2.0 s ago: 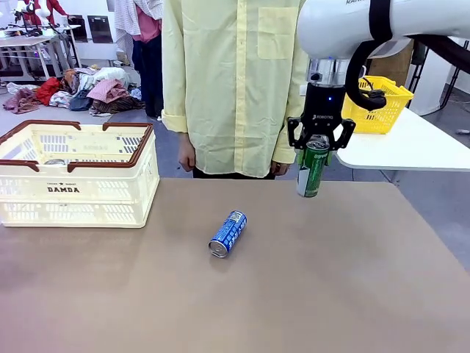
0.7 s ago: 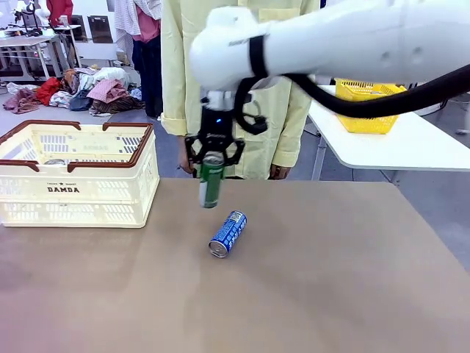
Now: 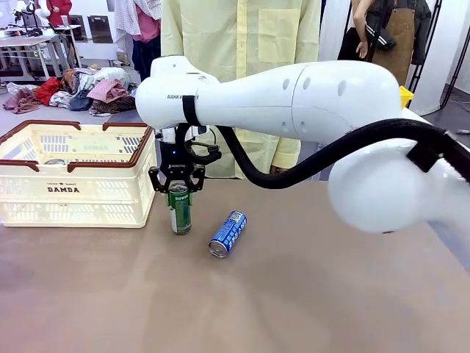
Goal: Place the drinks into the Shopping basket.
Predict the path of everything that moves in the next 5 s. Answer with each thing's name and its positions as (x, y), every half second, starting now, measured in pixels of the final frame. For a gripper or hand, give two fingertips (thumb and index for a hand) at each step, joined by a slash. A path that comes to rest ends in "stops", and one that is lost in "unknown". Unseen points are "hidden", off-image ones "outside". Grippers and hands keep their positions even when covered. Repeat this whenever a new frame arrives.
robot's left gripper: outside outside outside outside outside outside outside outside outside (29, 130)/(40, 160) (167, 154)/(145, 171)
robot's right gripper: (192, 206)/(171, 206) (195, 204)/(174, 203) (201, 199)/(169, 198) (208, 184)/(174, 182) (270, 118)/(231, 106) (411, 150)/(364, 140) (468, 210)/(430, 207) (457, 232)/(419, 230) (460, 225)/(423, 223) stops

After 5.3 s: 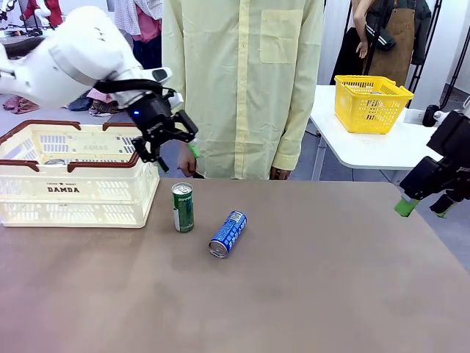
green drink can: (183, 208) (183, 208) (183, 208) (183, 208) (183, 208) (183, 208) (183, 208) (183, 208) (183, 204) (182, 184) (182, 163)
robot's left gripper: (196, 157)/(168, 172) (205, 180)/(173, 180) (202, 185)/(170, 183) (197, 183)/(164, 180) (195, 188)/(162, 186) (196, 201)/(164, 199) (199, 202)/(167, 200) (197, 205)/(171, 203) (193, 206)/(174, 204) (193, 190)/(172, 188) (195, 149)/(170, 148)

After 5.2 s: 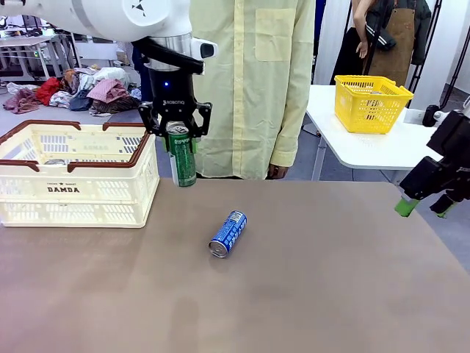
green drink can: (181, 155) (184, 155) (160, 108) (111, 94) (79, 127) (79, 159) hidden hidden hidden hidden hidden
robot's left gripper: (193, 151)/(169, 150) (196, 151)/(172, 150) (171, 102)/(148, 102) (122, 88)/(98, 88) (84, 125)/(62, 127) (91, 155)/(70, 159) (90, 154)/(69, 158) (89, 164)/(70, 165) (90, 182)/(71, 183) (94, 184)/(75, 185) (100, 182)/(73, 183)

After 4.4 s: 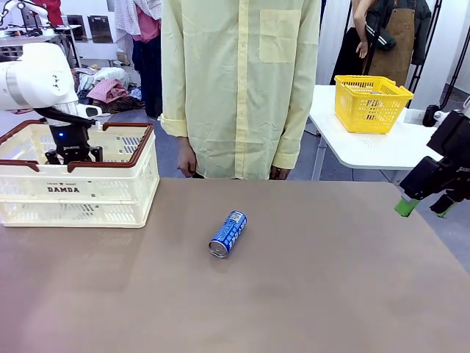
hand on the left: (193, 171)/(189, 176) (193, 171)/(189, 176) (193, 171)/(189, 176) (192, 171)/(189, 176) (192, 171)/(189, 176) (192, 171)/(189, 176) (193, 171)/(189, 176) (194, 172)/(191, 177) (217, 175)/(211, 181) (234, 174)/(228, 181) (216, 170)/(211, 177)
hand on the right: (271, 176)/(275, 179) (272, 176)/(275, 179) (271, 175)/(275, 179) (271, 175)/(274, 179) (270, 174)/(274, 178) (271, 174)/(274, 178) (271, 174)/(275, 178) (273, 174)/(277, 177) (286, 155)/(289, 158) (350, 71)/(359, 69) (371, 94)/(380, 94)
robot's left gripper: (94, 184)/(75, 185) (98, 182)/(74, 184) (100, 176)/(70, 177) (98, 137)/(66, 138) (88, 88)/(57, 104) (22, 129)/(7, 162) outside outside stops

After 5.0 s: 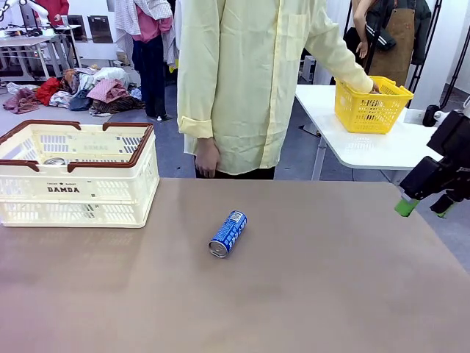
blue drink can: (374, 107) (375, 78) (383, 54) (329, 127) (300, 194) (283, 235) (283, 238) stops
hand on the left: (216, 170)/(211, 177) (215, 170)/(211, 177) (206, 171)/(201, 177) (190, 165)/(187, 172) outside outside outside (186, 160)/(183, 166) (198, 163)/(195, 169) (203, 162)/(200, 169) outside
hand on the right: (371, 94)/(380, 94) (371, 74)/(380, 65) (377, 40)/(397, 37) (322, 115)/(347, 115) (289, 190)/(316, 196) (269, 237)/(299, 247) (266, 242)/(302, 254) (290, 190)/(310, 195) (294, 167)/(301, 170) (297, 169)/(302, 173) (292, 170)/(297, 174)
robot's left gripper: outside (64, 139)/(38, 171) (168, 173)/(131, 187) (195, 197)/(158, 202) (191, 197)/(155, 203) (30, 163)/outside outside outside (17, 176)/(3, 213) (152, 173)/(118, 196) (205, 199)/(169, 204)
robot's right gripper: (460, 226)/(422, 224) (460, 226)/(422, 224) (460, 226)/(422, 224) (460, 226)/(422, 224) (460, 226)/(422, 224) (460, 226)/(422, 224) (460, 226)/(422, 224) outside outside stops

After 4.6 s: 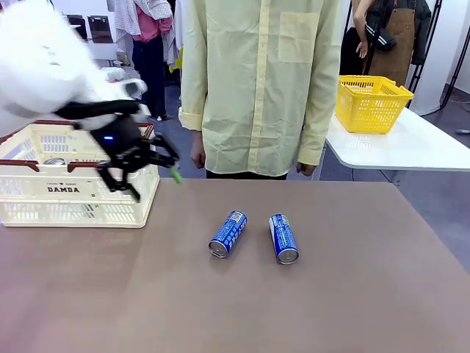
hand on the right: (298, 171)/(303, 175) (290, 170)/(295, 174) (282, 169)/(287, 173) (275, 169)/(279, 173) (274, 172)/(277, 176) (273, 173)/(277, 177) (272, 174)/(276, 177) stops
robot's left gripper: (173, 179)/(137, 198) (210, 204)/(175, 206) (228, 219)/(197, 215) (232, 225)/(201, 224) (238, 230)/(209, 222) (239, 235)/(215, 220) (237, 238)/(212, 223) (237, 248)/(212, 233) (238, 247)/(213, 232) (237, 243)/(219, 233) (235, 244)/(221, 236)

